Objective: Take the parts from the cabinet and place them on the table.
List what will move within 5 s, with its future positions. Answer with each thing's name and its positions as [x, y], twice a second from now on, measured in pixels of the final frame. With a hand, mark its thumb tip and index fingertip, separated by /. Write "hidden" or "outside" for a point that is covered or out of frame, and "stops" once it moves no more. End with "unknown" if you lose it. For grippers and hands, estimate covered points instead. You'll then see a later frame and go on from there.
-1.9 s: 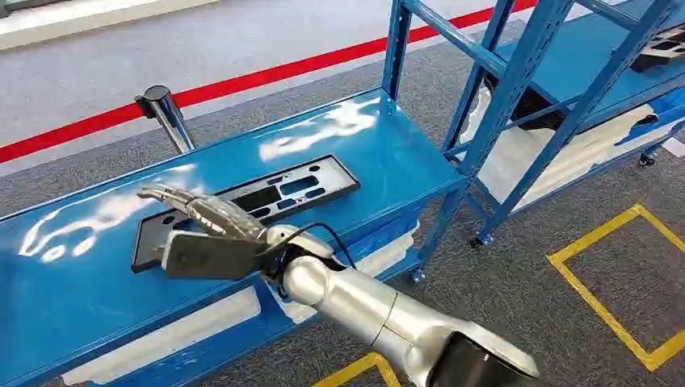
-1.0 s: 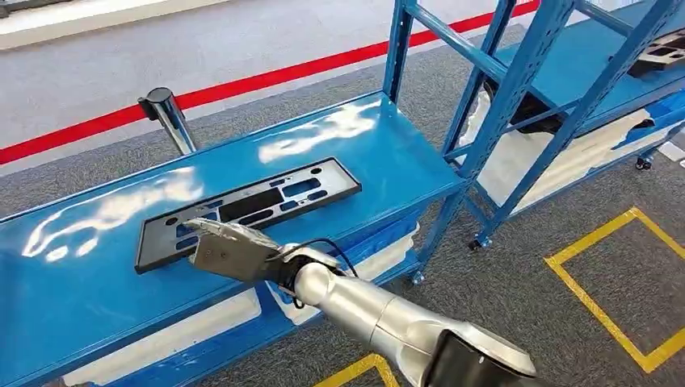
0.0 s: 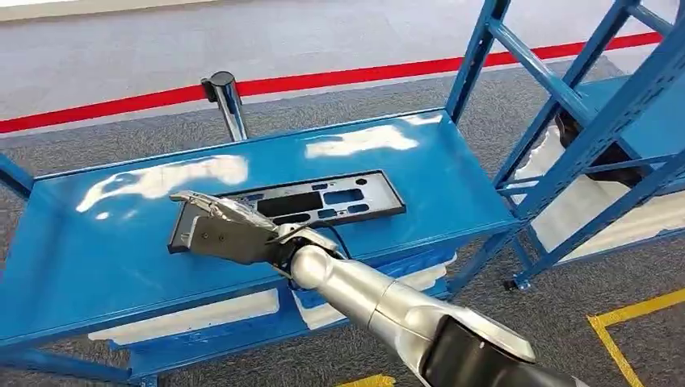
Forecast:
black plastic panel with cutouts: [287, 211] [298, 208] [296, 208] [295, 208] [295, 208] [288, 212] [231, 130] [221, 78] [239, 55] [252, 66] [301, 78]
right robot hand: [193, 223]/[170, 198] [218, 228]/[195, 200] [250, 223]/[232, 198] [292, 212]/[279, 188] [306, 211]/[293, 187] [291, 218]/[280, 205] [264, 155]/[253, 137] [291, 113]/[279, 87] [345, 94]/[331, 60] [358, 103]/[342, 69] [424, 128]/[408, 95]

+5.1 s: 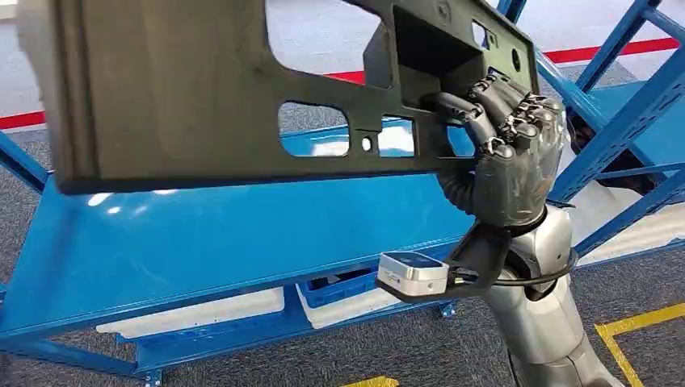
black plastic panel with cutouts: [312, 80] [290, 80] [268, 79] [248, 87] [255, 95] [250, 93] [253, 89] [255, 86] [256, 83] [261, 80] [268, 77]
right robot hand: [440, 134]/[424, 101] [407, 127]/[391, 96] [373, 120]/[357, 91] [347, 120]/[330, 94] [356, 128]/[339, 101] [350, 127]/[333, 100] [354, 129]/[336, 102] [357, 131]/[339, 103] [360, 132]/[343, 104] [368, 134]/[351, 106] [378, 134]/[362, 107]

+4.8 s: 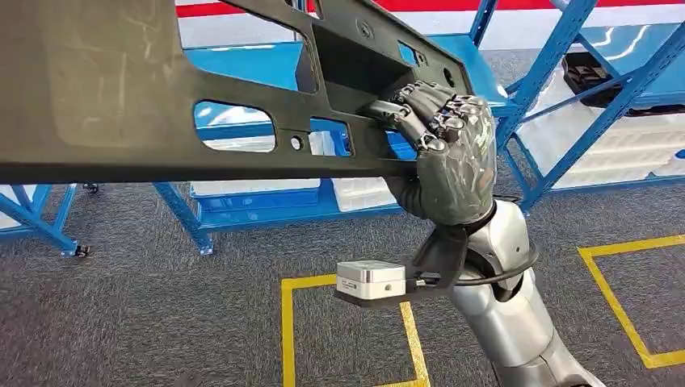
black plastic panel with cutouts: [268, 79] [269, 75] [269, 71] [273, 71] [312, 73] [293, 68] [283, 53] [256, 43] [230, 41] [212, 45] [195, 52]
right robot hand: [378, 136]/[362, 109] [378, 132]/[362, 105] [382, 130]/[366, 103] [395, 133]/[380, 106] [437, 139]/[423, 111] [420, 137]/[405, 109] [408, 126]/[395, 98] [384, 121]/[369, 93] [368, 116]/[353, 89] [353, 116]/[337, 88] [330, 120]/[313, 93]

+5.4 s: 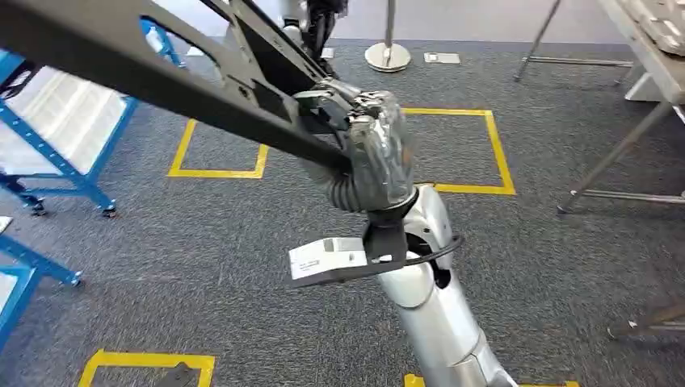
black plastic panel with cutouts: [182, 58] [176, 64] [169, 71] [169, 73] [177, 66] stops
right robot hand: [312, 124]/[294, 97] [305, 133]/[287, 108] [298, 141]/[279, 119] [302, 144]/[285, 121] [312, 142]/[296, 120] [306, 145]/[291, 124] [312, 140]/[296, 118] [295, 143]/[280, 121] [302, 144]/[287, 123] stops

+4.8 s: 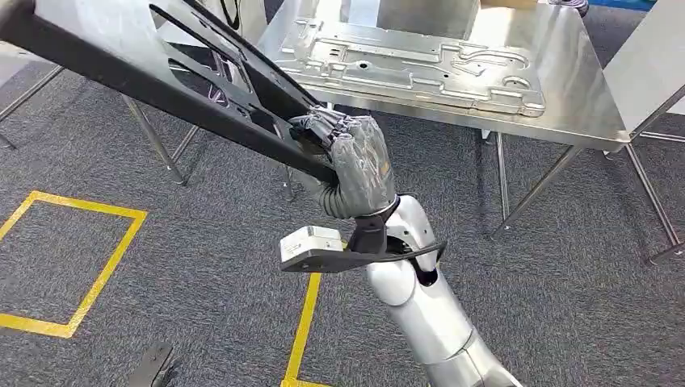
black plastic panel with cutouts: [180, 68] [173, 67] [168, 66] [165, 65] [161, 64] [167, 64] [161, 68] [166, 68] stops
right robot hand: [305, 142]/[290, 121] [297, 140]/[282, 118] [290, 138]/[275, 116] [285, 137]/[270, 114] [280, 135]/[264, 113] [290, 135]/[274, 112] [278, 136]/[262, 115] [286, 139]/[271, 117] [285, 138]/[270, 116] [293, 134]/[279, 111] [291, 134]/[276, 112]

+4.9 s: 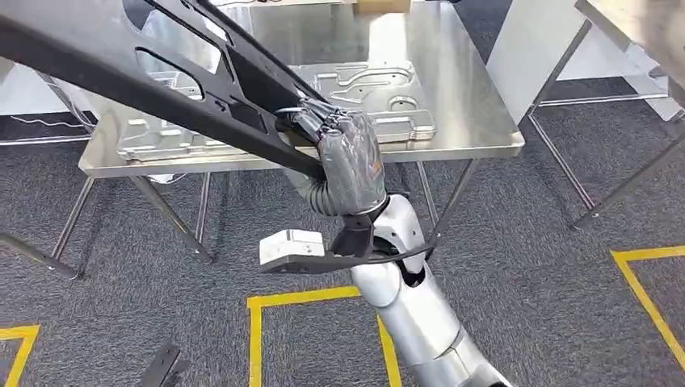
black plastic panel with cutouts: [167, 66] [168, 68] [171, 67] [178, 65] [175, 64] [179, 63] [177, 61] [185, 49] [205, 54] [242, 88] [279, 122]
right robot hand: [291, 134]/[276, 111] [292, 136]/[277, 113] [291, 136]/[276, 113] [302, 136]/[287, 113] [298, 134]/[283, 112] [302, 135]/[287, 113] [299, 134]/[285, 112] [303, 123]/[289, 101] [308, 121]/[295, 99] [310, 134]/[298, 115] [312, 147]/[301, 131]

